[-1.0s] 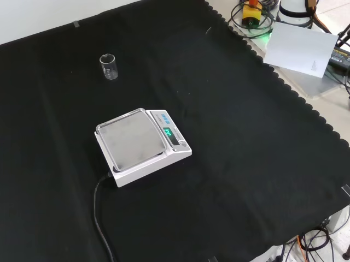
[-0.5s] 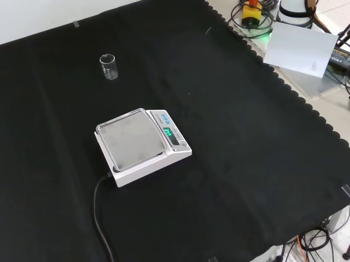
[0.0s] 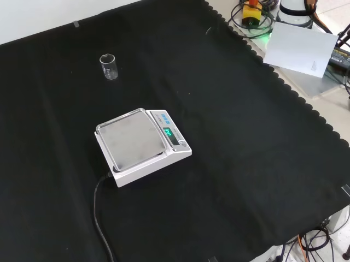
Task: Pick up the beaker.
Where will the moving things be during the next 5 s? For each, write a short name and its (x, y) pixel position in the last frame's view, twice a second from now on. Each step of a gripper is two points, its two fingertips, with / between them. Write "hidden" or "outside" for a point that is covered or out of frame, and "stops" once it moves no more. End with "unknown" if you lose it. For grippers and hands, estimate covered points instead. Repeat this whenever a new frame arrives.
white robot gripper: outside outside outside outside outside outside outside (90, 27)/(124, 38) (88, 29)/(122, 40) (86, 31)/(120, 41) (86, 37)/(120, 46)

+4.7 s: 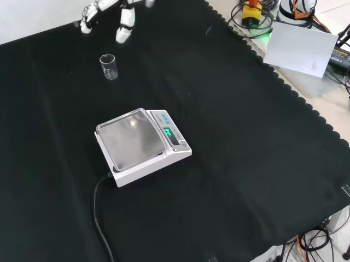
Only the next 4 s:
small glass beaker: (109, 67) (109, 67) (109, 67) (109, 67) (109, 67) (111, 66) (112, 66) (107, 61) (102, 55)
white robot gripper: (85, 32)/(120, 41) (86, 41)/(120, 50) (86, 51)/(120, 58) (86, 58)/(119, 64) (87, 64)/(119, 69) (95, 65)/(120, 68) (102, 66)/(120, 67) (97, 60)/(117, 62) (91, 53)/(113, 55)

